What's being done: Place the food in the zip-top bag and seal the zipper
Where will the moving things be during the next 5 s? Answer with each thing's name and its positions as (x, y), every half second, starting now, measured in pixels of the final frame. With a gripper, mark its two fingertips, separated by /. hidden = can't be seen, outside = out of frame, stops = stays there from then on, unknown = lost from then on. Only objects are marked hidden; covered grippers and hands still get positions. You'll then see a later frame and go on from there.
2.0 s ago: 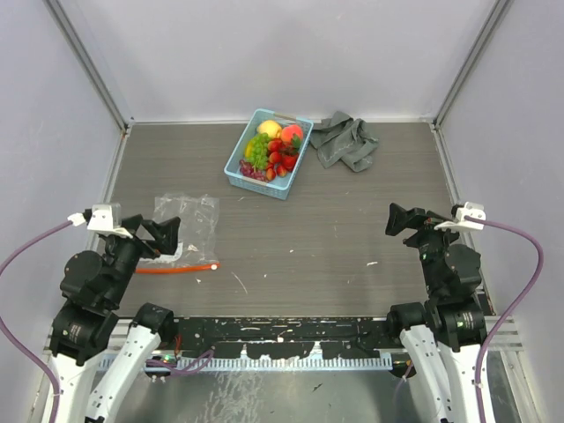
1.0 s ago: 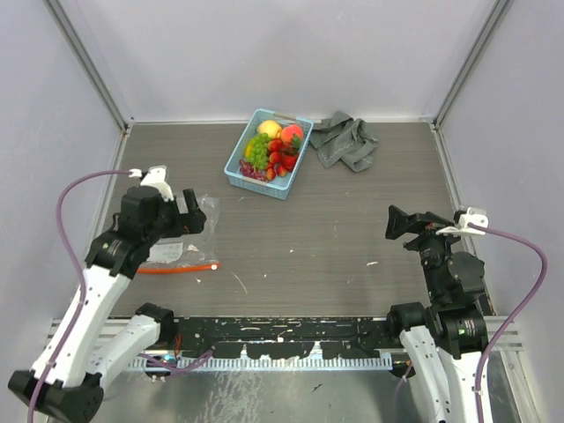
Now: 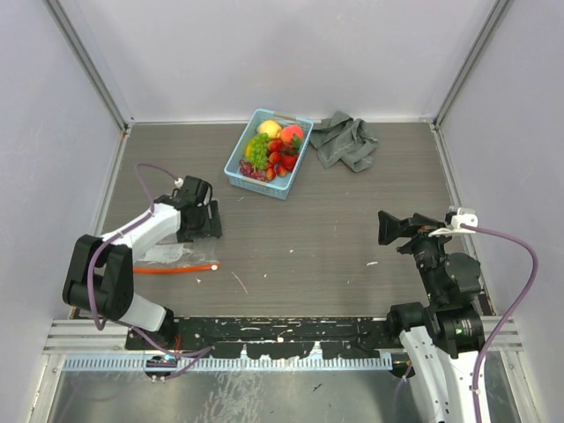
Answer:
clear zip-top bag with orange zipper: (181, 234) (183, 237) (196, 225) (214, 220) (229, 219) (234, 216) (235, 215) (236, 215) (236, 216) (239, 221) (249, 225)
robot's left gripper: (193, 240)/(217, 235) (208, 239)/(209, 239) (216, 222)/(216, 222) (222, 210)/(222, 209) (229, 202)/(229, 201) (230, 199)/(230, 198) (231, 197)/(231, 196) (231, 198)/(231, 198) (232, 199)/(232, 198) (229, 206)/(229, 199) (216, 216)/(221, 199)
robot's right gripper: (381, 210)/(413, 212) (372, 212)/(403, 212) (349, 221)/(375, 216) (322, 223)/(339, 210) (284, 237)/(298, 218) (271, 247)/(281, 230) (266, 252)/(273, 241) (265, 248)/(270, 240) (261, 243)/(265, 236) (265, 235)/(265, 235) (277, 232)/(277, 232)

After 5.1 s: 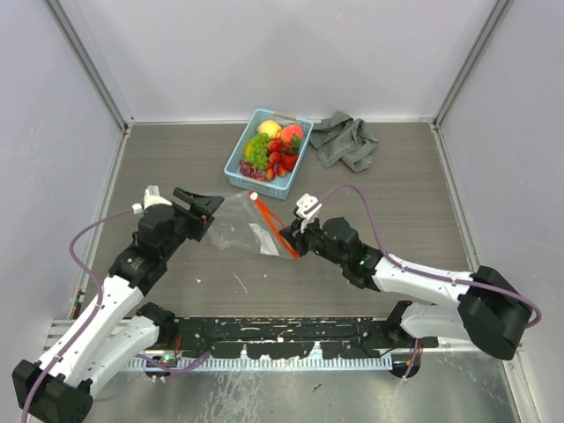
clear zip-top bag with orange zipper: (250, 226) (275, 213) (321, 194) (330, 204) (320, 214) (318, 216) (317, 219) (316, 219) (312, 219) (309, 219) (308, 218)
robot's left gripper: (213, 216)/(221, 198) (210, 214)/(228, 201) (230, 208)/(247, 202) (257, 219)/(275, 215) (279, 229)/(296, 224) (285, 232)/(298, 227) (293, 234)/(293, 234) (285, 234)/(286, 234) stops
robot's right gripper: (280, 231)/(281, 231) (311, 218)/(312, 218) (345, 203)/(346, 203) (329, 218)/(329, 218) (312, 228)/(312, 227) (308, 229)/(309, 229) (313, 227)/(313, 226) (326, 218)/(326, 218) (325, 215)/(328, 214) (306, 218)/(319, 214) (320, 214)/(330, 212)

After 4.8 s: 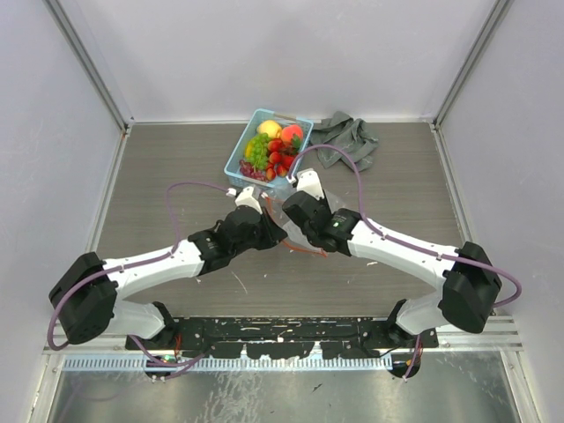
clear zip-top bag with orange zipper: (307, 219) (309, 218) (310, 219) (311, 219) (311, 218) (311, 217) (312, 213) (314, 207) (315, 202) (320, 199) (334, 198)
robot's left gripper: (285, 233)/(285, 233) (275, 238)/(276, 238) (275, 236)/(279, 235) (279, 234)/(292, 230) (274, 231)/(294, 225) (270, 226)/(291, 219) (271, 222)/(293, 216) (260, 225)/(282, 221) (258, 218)/(287, 213) (252, 208)/(278, 202) (243, 181)/(270, 176)
robot's right gripper: (309, 217)/(321, 214) (334, 210)/(339, 209) (330, 211)/(331, 211) (321, 215)/(321, 215) (317, 215)/(317, 215) (311, 216)/(311, 216) (314, 211)/(314, 211) (335, 201)/(335, 201) (339, 200)/(339, 200) (342, 201)/(342, 201) (358, 196)/(359, 196)

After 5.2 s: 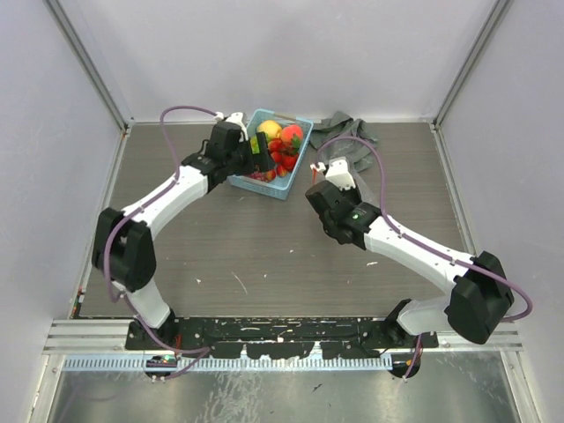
light blue plastic basket: (269, 153) (264, 156) (252, 165) (237, 178) (222, 190) (221, 190) stops
round yellow fruit: (270, 130) (262, 133) (243, 142) (223, 156) (203, 170) (203, 170) (202, 171) (196, 174) (197, 174) (199, 173) (205, 172)
peach with green leaf: (292, 135) (285, 136) (267, 142) (247, 152) (227, 163) (227, 163) (226, 163) (225, 162) (225, 162) (226, 163) (233, 165)
green grape bunch: (259, 151) (253, 154) (238, 164) (223, 179) (209, 194) (208, 195) (208, 195) (205, 197) stops
purple grape bunch: (252, 171) (249, 175) (239, 187) (226, 202) (214, 217) (213, 218) (213, 218) (211, 219) (211, 219) (211, 220) (210, 224)
red strawberry cluster: (280, 159) (276, 161) (263, 170) (249, 181) (234, 193) (234, 193) (233, 193) (229, 193) (229, 193) (230, 194) (232, 199)
robot's left gripper: (245, 167)/(273, 163) (234, 172)/(260, 167) (217, 198)/(245, 193) (197, 225)/(227, 217) (194, 197)/(223, 188) (189, 173)/(217, 163) (189, 178)/(216, 170) (182, 174)/(209, 168) (184, 175)/(211, 169) (187, 175)/(212, 168) (195, 177)/(217, 165)
robot's right gripper: (359, 200)/(360, 200) (359, 200)/(360, 200) (357, 204)/(357, 204) (354, 204)/(354, 204) (353, 207)/(353, 207) (351, 208)/(351, 208) (350, 208)/(350, 208) (346, 209)/(346, 209) stops

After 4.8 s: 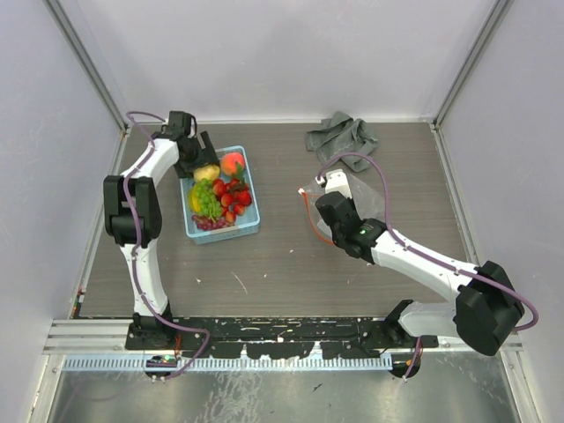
clear zip-top bag with orange zipper: (341, 209) (341, 209) (340, 208) (334, 206) (323, 205) (318, 211) (316, 214) stops
round yellow fruit: (206, 173) (203, 171) (204, 167) (207, 165) (218, 172) (248, 185) (280, 198) (287, 206) (293, 214) (305, 222) (326, 221)
robot's left gripper: (195, 175)/(217, 165) (190, 177)/(212, 165) (193, 174)/(213, 160) (194, 164)/(212, 149) (208, 172)/(223, 160) (242, 183)/(256, 176) (274, 192)/(286, 190) (285, 203)/(299, 200) (282, 209)/(302, 209) (282, 208)/(307, 210) (263, 210)/(291, 212)
robot's right gripper: (343, 211)/(343, 211) (342, 211)/(343, 211) (342, 210)/(343, 210) (342, 208)/(342, 208) (330, 205)/(331, 205) (323, 210)/(323, 210) (317, 212)/(317, 212) (312, 210)/(312, 210) stops

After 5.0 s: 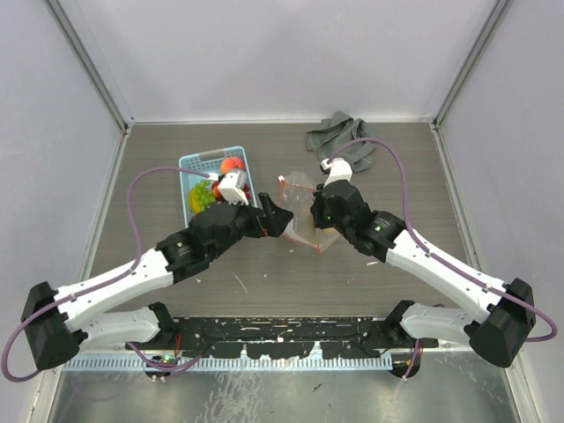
clear zip-top bag with orange zipper: (313, 211) (315, 208) (321, 203) (327, 200) (331, 200) (346, 202) (351, 202) (354, 201) (355, 202) (360, 198) (361, 196)
round yellow fruit: (326, 221) (328, 218) (333, 213) (338, 211) (335, 216) (351, 221) (352, 218) hidden (352, 214) hidden hidden
robot's left gripper: (264, 211)/(291, 212) (264, 219)/(288, 221) (290, 210)/(291, 210) (299, 194)/(300, 194) (300, 194)/(301, 194) (293, 192)/(303, 194) (234, 173)/(254, 171) (201, 176)/(227, 165) (210, 165)/(234, 155) (217, 175)/(240, 165) (222, 177)/(240, 169)
robot's right gripper: (312, 209)/(313, 209) (314, 210)/(315, 210) (325, 208)/(326, 208) (348, 192)/(353, 191) (359, 192)/(360, 192) (367, 190)/(367, 190) (371, 191)/(372, 191) (372, 191)/(373, 191) (372, 192)/(372, 192) (380, 188)/(381, 188) (384, 187)/(384, 186)

